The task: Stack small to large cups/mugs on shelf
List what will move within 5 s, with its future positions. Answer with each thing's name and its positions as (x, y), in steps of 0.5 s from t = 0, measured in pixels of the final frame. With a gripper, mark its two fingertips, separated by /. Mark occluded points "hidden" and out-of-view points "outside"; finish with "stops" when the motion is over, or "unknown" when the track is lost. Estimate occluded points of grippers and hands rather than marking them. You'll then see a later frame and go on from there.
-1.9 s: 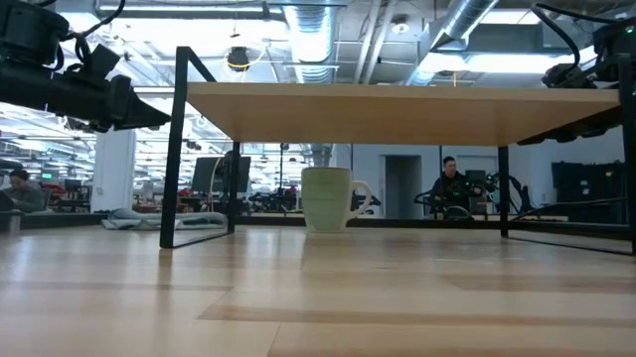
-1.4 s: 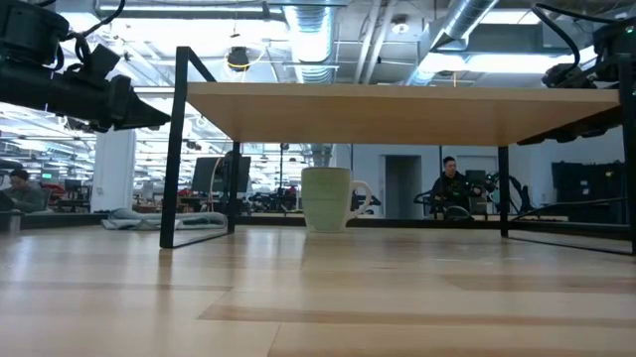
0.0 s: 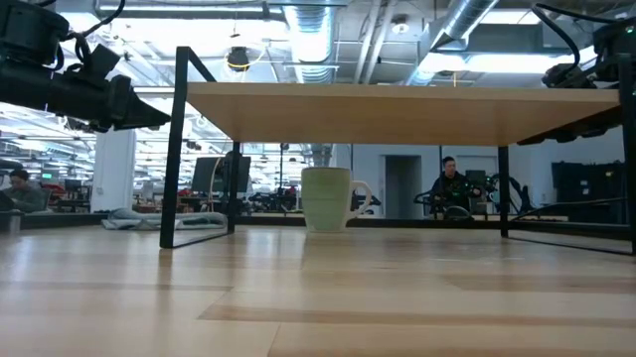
robot's right gripper: (498, 143)/(519, 141) (498, 143)/(519, 141) (498, 143)/(519, 141) (498, 143)/(519, 142) (498, 124)/(520, 132) (505, 32)/(519, 45) (486, 24)/(498, 36) (502, 22)/(519, 36) (517, 21)/(534, 40) outside/(571, 15) outside

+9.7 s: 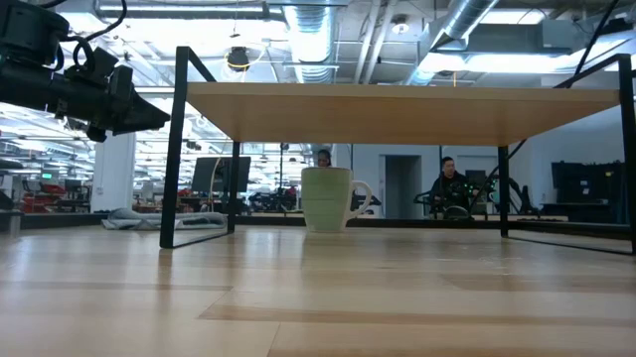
large green mug with white handle: hidden hidden hidden (612, 44) (577, 25) (537, 22) (493, 28) (449, 34) (449, 40) (451, 44) (453, 46)
robot's left gripper: (162, 123)/(166, 118) (162, 123)/(166, 118) (162, 123)/(166, 118) (162, 123)/(166, 118) (162, 123)/(166, 119) (162, 123)/(166, 119) (162, 123)/(166, 119) (162, 123)/(166, 119) (162, 123)/(166, 119) (162, 124)/(166, 120) (165, 138)/(169, 135)
robot's right gripper: outside outside outside outside outside outside outside (468, 30)/(475, 34) (462, 39)/(471, 43) (479, 58)/(487, 61) (479, 56)/(489, 59)

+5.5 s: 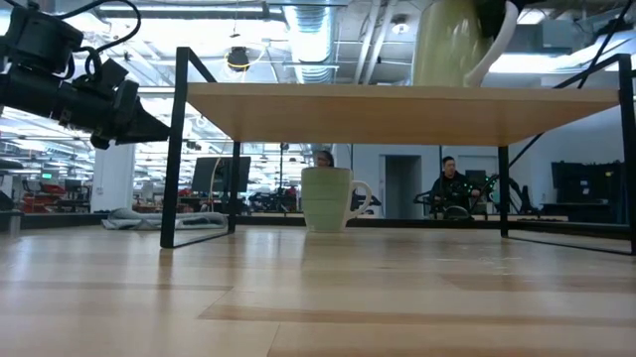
robot's right gripper: (470, 48)/(479, 52) (465, 51)/(474, 54) (468, 57)/(477, 60) (468, 56)/(478, 60) (468, 56)/(478, 60) (468, 56)/(478, 60) (467, 56)/(478, 59) (466, 56)/(476, 59) (460, 55)/(472, 59) (449, 51)/(469, 59) (442, 42)/(465, 52)

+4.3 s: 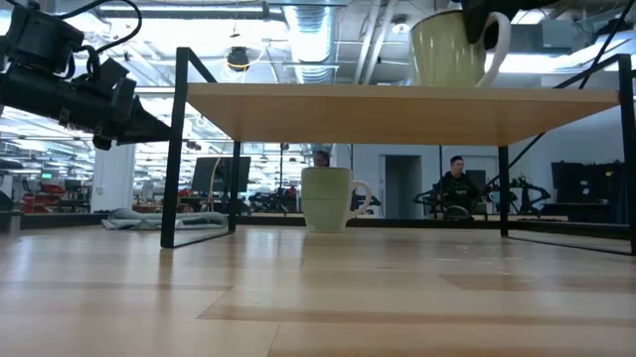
robot's right gripper: (456, 53)/(473, 60) (441, 45)/(464, 54) (451, 35)/(475, 45) (448, 29)/(473, 41) (465, 36)/(492, 46) (465, 8)/(490, 21) (456, 22)/(481, 33) (440, 14)/(464, 28) (433, 10)/(457, 25) outside outside

